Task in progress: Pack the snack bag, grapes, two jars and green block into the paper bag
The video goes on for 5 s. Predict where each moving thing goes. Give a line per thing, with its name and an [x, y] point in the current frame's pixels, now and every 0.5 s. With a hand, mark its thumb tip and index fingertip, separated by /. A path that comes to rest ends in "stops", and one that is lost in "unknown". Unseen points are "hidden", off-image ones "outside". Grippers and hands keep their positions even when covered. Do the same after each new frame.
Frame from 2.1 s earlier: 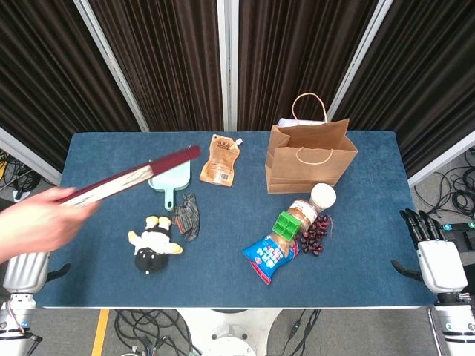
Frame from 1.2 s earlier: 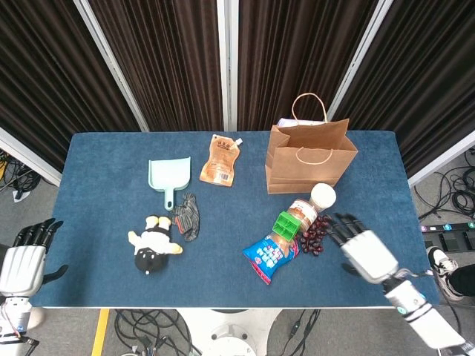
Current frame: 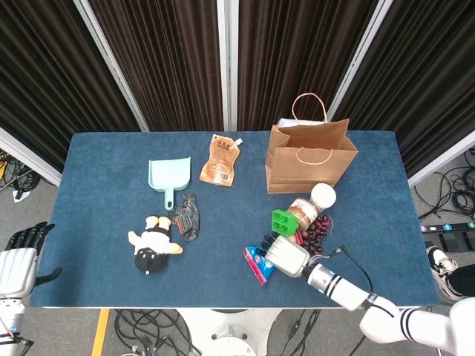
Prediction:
blue snack bag: [271, 257] [266, 241] [293, 180] [307, 123] [304, 118] [302, 124] hidden hidden hidden hidden hidden
green block: [284, 222] [268, 214] stops
right robot hand: [273, 267]/[258, 251] [278, 250]/[255, 227] [305, 198]/[283, 158] [315, 147]/[301, 103] [307, 134]/[298, 97] [304, 136]/[295, 100] [306, 139]/[300, 93] [322, 178]/[315, 132] [346, 238]/[332, 203] [339, 248]/[325, 211] [330, 252]/[314, 220]

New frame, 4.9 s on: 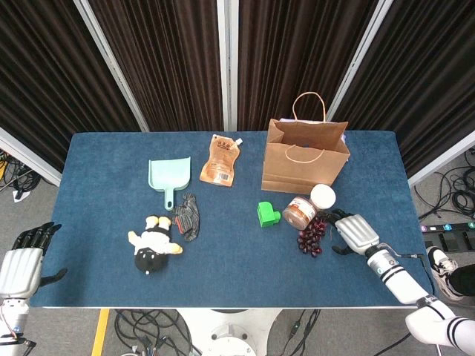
bunch of dark red grapes: [312, 237] [286, 251] [286, 251] [285, 253] [285, 249] [291, 225] [312, 160] [328, 118] [318, 122] hidden hidden
right robot hand: [332, 248]/[318, 215] [319, 271]/[298, 238] [307, 268]/[281, 233] [292, 265]/[268, 234] [288, 254]/[273, 230] [289, 225]/[286, 207] [314, 159]/[315, 141] [329, 114]/[332, 96] [319, 126]/[320, 97] [332, 157]/[332, 106] [358, 197]/[359, 145]

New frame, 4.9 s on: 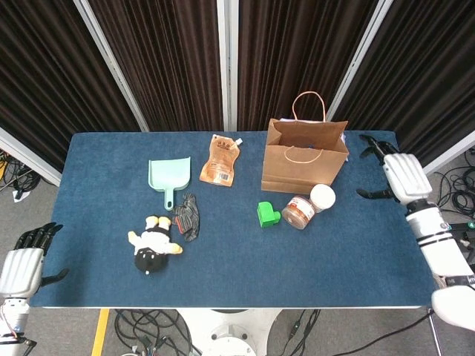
white jar: [321, 198] [321, 198] [321, 198] [321, 198] [321, 198] [327, 196] [350, 154] [336, 125] [320, 142] [311, 152] [310, 154]
right robot hand: [358, 191]/[361, 136] [360, 222]/[353, 180] [341, 219]/[330, 192] [332, 217]/[321, 193] [328, 211]/[322, 197] [333, 211]/[327, 198] [357, 174]/[358, 162] [342, 141]/[340, 125] [333, 150]/[327, 123] [343, 160]/[344, 120] [345, 219]/[335, 184]

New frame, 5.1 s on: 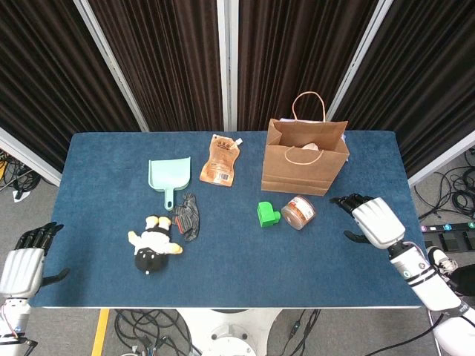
brown labelled jar: [298, 212] [298, 212] [298, 213] [299, 209] [315, 177] [331, 136] [319, 131] [316, 138] hidden hidden hidden
right robot hand: [345, 233]/[331, 200] [324, 231]/[296, 196] [312, 225]/[284, 197] [310, 220]/[289, 195] [324, 193]/[312, 159] [337, 155]/[334, 114] [325, 150]/[317, 109] [324, 162]/[314, 124] [330, 179]/[318, 148] [325, 218]/[307, 184] [286, 237]/[260, 200]

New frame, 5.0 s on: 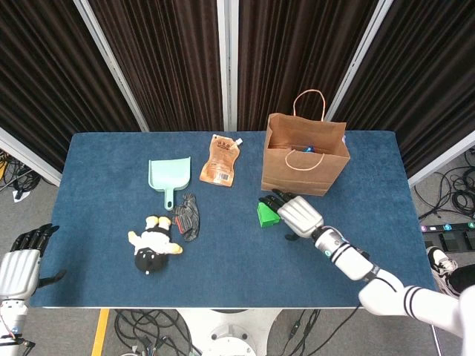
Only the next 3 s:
green block: [268, 214] [266, 212] [267, 208] [305, 160] [327, 128] [311, 155] [315, 159]
right robot hand: [286, 237]/[260, 200] [266, 223]/[245, 192] [269, 218]/[255, 199] [302, 179]/[295, 153] [323, 142]/[316, 111] [326, 158]/[322, 113] [358, 177]/[361, 131]

